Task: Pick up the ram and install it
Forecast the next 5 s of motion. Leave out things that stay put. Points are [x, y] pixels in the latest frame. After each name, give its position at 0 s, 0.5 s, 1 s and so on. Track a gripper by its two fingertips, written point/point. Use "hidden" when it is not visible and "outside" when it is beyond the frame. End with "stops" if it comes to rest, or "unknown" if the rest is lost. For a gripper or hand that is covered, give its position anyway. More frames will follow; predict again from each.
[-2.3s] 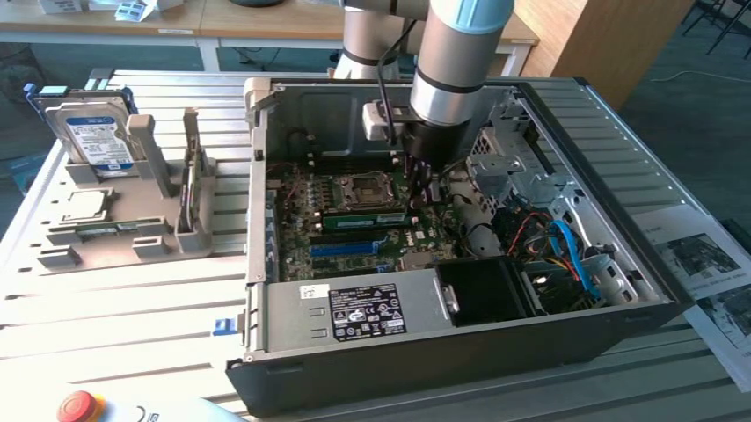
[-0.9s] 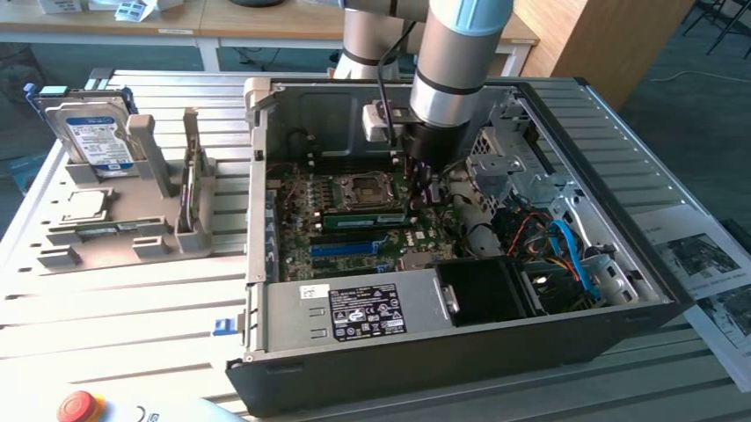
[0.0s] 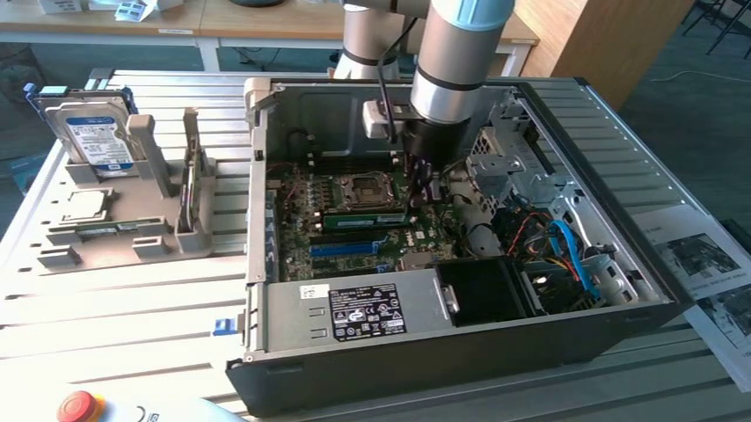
gripper: [410, 213]/[410, 213] [411, 210]/[411, 210] [412, 206]/[412, 206] [412, 205]/[412, 205] [412, 205]/[412, 205] [406, 206]/[406, 206] [398, 206]/[398, 206] [390, 207]/[390, 207] [382, 207]/[382, 207] [373, 208]/[373, 208] [365, 208]/[365, 208]

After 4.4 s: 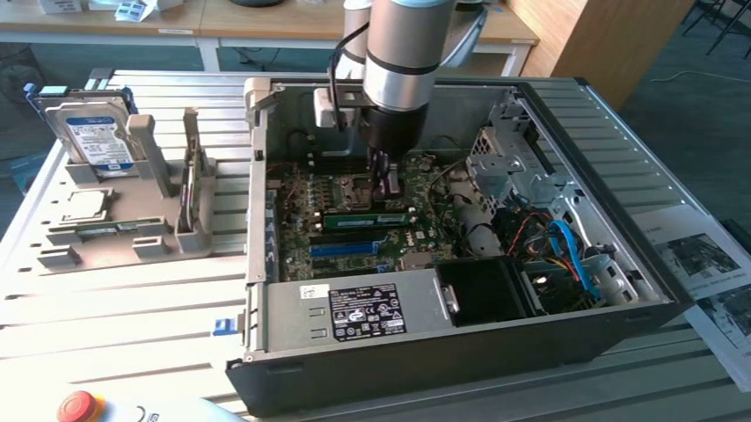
gripper: [375, 208]/[375, 208] [367, 208]/[367, 208] [359, 209]/[359, 209] [354, 209]/[354, 209] [354, 209]/[354, 210] [354, 212]/[354, 212] stops

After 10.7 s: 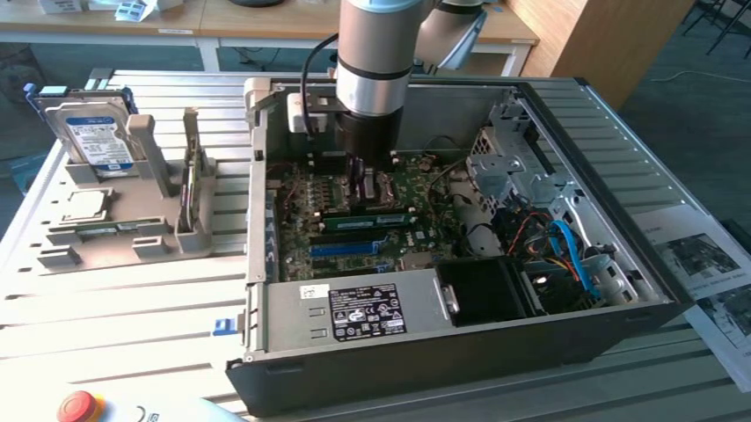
gripper: [354, 212]/[354, 212] [354, 209]/[354, 209] [355, 204]/[355, 205] [355, 200]/[355, 200] [356, 195]/[356, 196] [357, 191]/[357, 191] [358, 185]/[358, 185] [358, 180]/[358, 180] [359, 175]/[359, 175] [360, 171]/[360, 171] [360, 166]/[360, 166]

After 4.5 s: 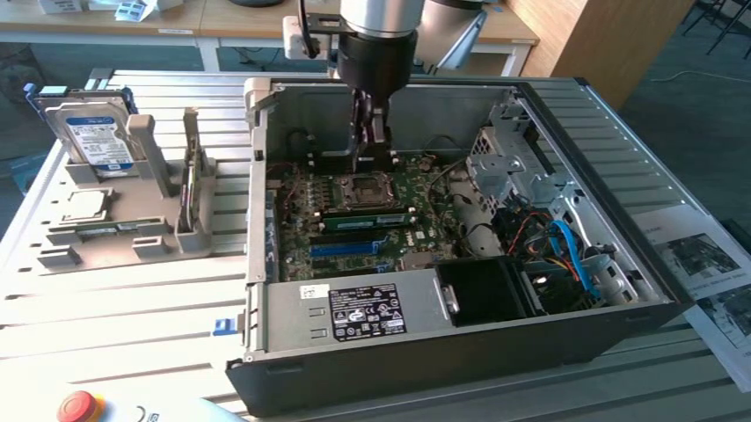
gripper: [360, 171]/[360, 171] [360, 166]/[360, 166] [361, 165]/[361, 165] [361, 165]/[361, 165] [368, 165]/[368, 165] [378, 164]/[378, 164] [385, 164]/[385, 164] stops

